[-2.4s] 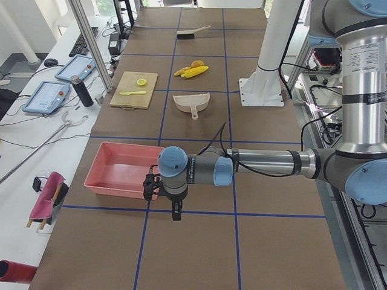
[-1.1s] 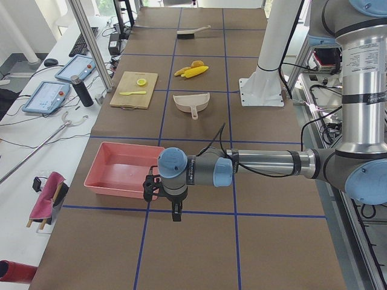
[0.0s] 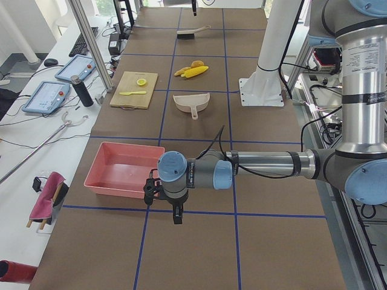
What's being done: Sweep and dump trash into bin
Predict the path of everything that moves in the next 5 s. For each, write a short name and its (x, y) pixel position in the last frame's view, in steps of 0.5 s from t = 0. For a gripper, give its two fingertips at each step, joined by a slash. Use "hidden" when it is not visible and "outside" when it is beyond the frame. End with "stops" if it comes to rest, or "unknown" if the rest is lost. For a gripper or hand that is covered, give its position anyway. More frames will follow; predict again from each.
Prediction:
hand brush with black bristles: (190, 33) (190, 33) (190, 33) (190, 33) (186, 31) (183, 30) (180, 26) (180, 21) (180, 22) (181, 30) (182, 38)
robot's left gripper: (180, 219)/(180, 196) (176, 215)/(178, 193) (171, 199)/(173, 178) (157, 165)/(160, 146) (155, 144)/(162, 127) (163, 125)/(174, 112) (171, 110)/(184, 101) (179, 100)/(194, 96) (180, 103)/(195, 102) (187, 109)/(202, 108) (190, 112)/(205, 111)
robot's right gripper: (197, 19)/(196, 14) (202, 27)/(201, 22) (206, 32)/(206, 26) (209, 35)/(208, 29) (208, 35)/(208, 33) (204, 35)/(204, 33) (198, 31)/(198, 29) (199, 27)/(199, 25) (197, 27)/(197, 25) (199, 32)/(198, 31) (204, 40)/(203, 39)

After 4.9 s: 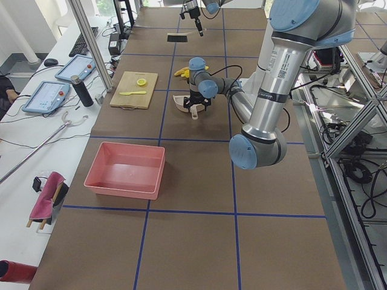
beige dustpan: (192, 103) (192, 103) (192, 103) (191, 102) (191, 98) (190, 95) (189, 90) (189, 87) stops
hand brush with black bristles: (182, 37) (184, 42) (186, 48) (189, 52) (192, 54) (196, 56) (197, 57) (198, 59) (198, 62) (199, 65) (200, 68)
robot's left gripper: (190, 112)/(204, 110) (189, 114)/(204, 112) (190, 116)/(203, 114) (194, 116)/(200, 115) (199, 112)/(199, 112) (196, 105)/(196, 105) (192, 99)/(192, 99) (191, 94)/(191, 94) (193, 95)/(193, 95) stops
robot's right gripper: (203, 39)/(203, 38) (206, 45)/(206, 45) (208, 48)/(207, 48) (210, 56)/(210, 56) (214, 58)/(214, 58) (217, 58)/(216, 58) (220, 57)/(220, 57) (222, 58)/(221, 58) (222, 61)/(222, 61) (221, 64)/(221, 64) (222, 68)/(222, 68)

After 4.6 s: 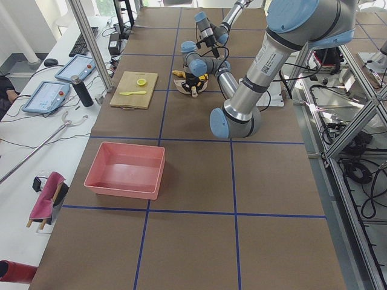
hand brush with black bristles: (199, 66) (200, 68) (197, 66) (192, 61) (187, 56) (184, 59) (182, 63) (182, 66) (182, 69) (184, 72) (186, 74)
robot's right gripper: (221, 65)/(221, 65) (222, 70)/(222, 70) (221, 70)/(221, 71) (213, 59)/(214, 59) (208, 56)/(208, 57) (206, 58)/(206, 59) (203, 63)/(203, 63) (205, 67)/(204, 67) (205, 69)/(205, 69) (209, 72)/(208, 72) (211, 75)/(211, 74)

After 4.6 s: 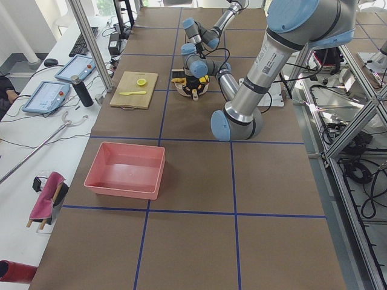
hand brush with black bristles: (184, 72) (186, 74) (188, 75) (185, 72) (183, 68) (180, 65) (175, 68) (177, 74) (180, 76) (184, 77) (186, 78)
robot's right gripper: (209, 72)/(209, 72) (212, 75)/(212, 75) (214, 78)/(214, 77) (213, 76)/(213, 75) (211, 69)/(211, 69) (203, 67)/(203, 67) (197, 71)/(197, 71) (199, 75)/(199, 75) (202, 77)/(202, 77) (208, 79)/(208, 79) (212, 81)/(212, 80)

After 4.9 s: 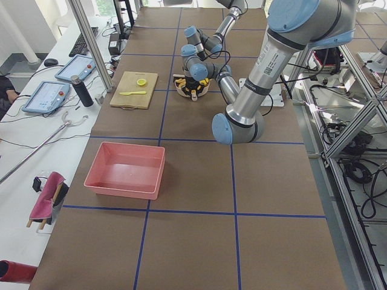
beige dustpan: (192, 88) (190, 87) (189, 87) (187, 85) (183, 82) (180, 80) (165, 80) (149, 82) (133, 86) (125, 110) (121, 131)
hand brush with black bristles: (187, 79) (184, 76) (181, 73) (179, 68) (178, 62) (177, 56) (176, 48) (176, 40) (177, 33) (181, 32) (186, 32)
yellow corn cob: (197, 84) (196, 83) (194, 83) (191, 81) (186, 78) (182, 74) (169, 74) (154, 73) (140, 76) (130, 100) (124, 121)
brown toy potato: hidden hidden hidden hidden hidden (176, 76) (162, 78) (145, 80) (130, 86) (122, 113) (119, 136)
tan toy ginger root: (181, 82) (180, 81) (179, 80) (177, 77) (175, 74) (172, 71) (156, 72) (138, 74) (120, 80) (110, 108) (104, 133)
robot's left gripper: (194, 98)/(194, 98) (193, 98)/(193, 98) (192, 97)/(192, 97) (191, 95)/(192, 95) (191, 93)/(191, 93) (190, 91)/(190, 91) (184, 87)/(185, 87) (170, 89)/(170, 89) (153, 99)/(153, 99) (149, 123)/(149, 123) (153, 143)/(153, 143)
robot's right gripper: (212, 81)/(212, 81) (210, 79)/(210, 78) (206, 76)/(206, 75) (204, 73)/(204, 72) (203, 68)/(203, 67) (199, 61)/(200, 60) (195, 53)/(196, 52) (199, 47)/(200, 46) (195, 40)/(195, 40) (195, 36)/(195, 36) (206, 38)/(207, 38)

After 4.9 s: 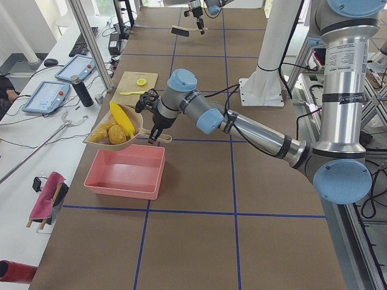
beige dustpan: (119, 129) (128, 138) (138, 146) (147, 155) (151, 155) (153, 155) (153, 155) (150, 156) (137, 157) (120, 152) (104, 140)
hand brush with black bristles: (185, 31) (190, 35) (195, 38) (200, 42) stops
yellow corn cob: (122, 119) (129, 127) (136, 135) (143, 143) (145, 145) (142, 151) (136, 157) (132, 162) (136, 159) stops
brown toy potato: (117, 135) (126, 142) (135, 150) (143, 158) (146, 160) (142, 167) (135, 177) (129, 184) stops
tan toy ginger root: (102, 131) (111, 141) (121, 152) (131, 162) (134, 164) (128, 168) (115, 173) (106, 177) stops
robot's left gripper: (152, 140)/(152, 140) (160, 151)/(160, 150) (165, 146)/(165, 146) (175, 146)/(175, 146) (177, 143)/(177, 143) (175, 144)/(175, 144) (170, 143)/(170, 143) (168, 143)/(168, 143) (159, 144)/(159, 143) (147, 138)/(147, 138) (132, 134)/(132, 134)
robot's right gripper: (204, 37)/(204, 36) (214, 43)/(215, 42) (218, 44)/(218, 43) (219, 45)/(219, 43) (219, 45)/(219, 43) (218, 45)/(219, 41) (217, 45)/(218, 39) (215, 43)/(216, 38) (205, 33)/(207, 28) (197, 15)/(196, 10) (197, 11)/(196, 6)

